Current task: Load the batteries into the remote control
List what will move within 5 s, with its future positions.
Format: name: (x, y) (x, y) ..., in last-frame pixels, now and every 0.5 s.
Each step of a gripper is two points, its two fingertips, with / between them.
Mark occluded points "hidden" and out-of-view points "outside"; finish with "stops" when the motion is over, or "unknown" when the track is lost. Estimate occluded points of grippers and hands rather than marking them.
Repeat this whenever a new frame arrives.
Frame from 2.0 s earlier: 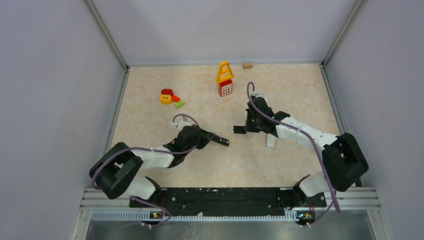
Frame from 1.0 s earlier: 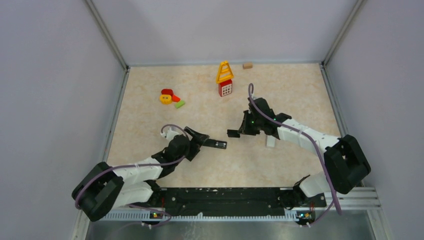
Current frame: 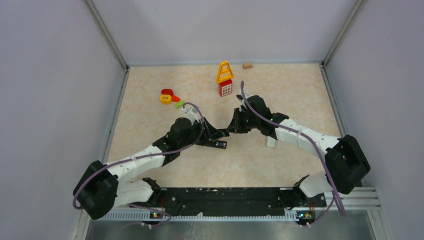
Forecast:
black battery cover: (223, 133) (223, 132) (225, 125) (223, 125) (219, 128) (220, 132) (217, 133) (215, 133) (216, 131) (223, 132) (223, 141)
robot's left gripper: (220, 136)/(225, 134) (222, 136)/(222, 136) (223, 127)/(223, 127) (216, 126)/(216, 126) (214, 128)/(214, 129) (213, 130)/(213, 130) (212, 132)/(212, 132) (212, 131)/(212, 132) (205, 116)/(213, 134) (184, 123)/(197, 119) (172, 141)/(181, 128)
robot's right gripper: (227, 130)/(227, 130) (228, 129)/(228, 129) (224, 129)/(231, 121) (225, 136)/(227, 125) (222, 130)/(223, 120) (217, 132)/(215, 128) (220, 138)/(215, 132) (217, 139)/(215, 136) (217, 135)/(218, 131) (225, 138)/(229, 132) (224, 145)/(226, 138)

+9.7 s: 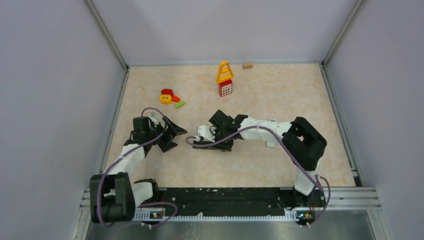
robot's left gripper: (177, 143)/(186, 131) (177, 143)/(186, 131) (177, 143)/(186, 131) (177, 143)/(186, 131) (177, 144)/(186, 132) (176, 144)/(185, 133) (182, 150)/(193, 140) (186, 147)/(195, 140) (190, 146)/(197, 140) stops
robot's right gripper: (223, 150)/(223, 143) (221, 149)/(221, 142) (221, 149)/(221, 142) (221, 150)/(221, 140) (218, 145)/(218, 140) (217, 140)/(220, 132) (227, 142)/(238, 139) (222, 143)/(230, 143) (222, 144)/(226, 144) stops

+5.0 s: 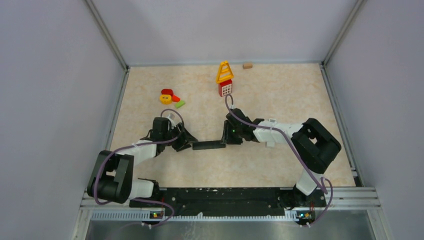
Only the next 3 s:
robot's left gripper: (191, 145)/(197, 141) (192, 145)/(197, 141) (195, 144)/(197, 142) (197, 137)/(198, 136) (195, 135)/(200, 132) (178, 124)/(193, 117) (139, 126)/(158, 118)
robot's right gripper: (221, 142)/(227, 143) (220, 144)/(224, 144) (220, 143)/(224, 143) (220, 144)/(224, 144) (219, 143)/(224, 143) (225, 125)/(239, 124) (300, 109)/(322, 116)

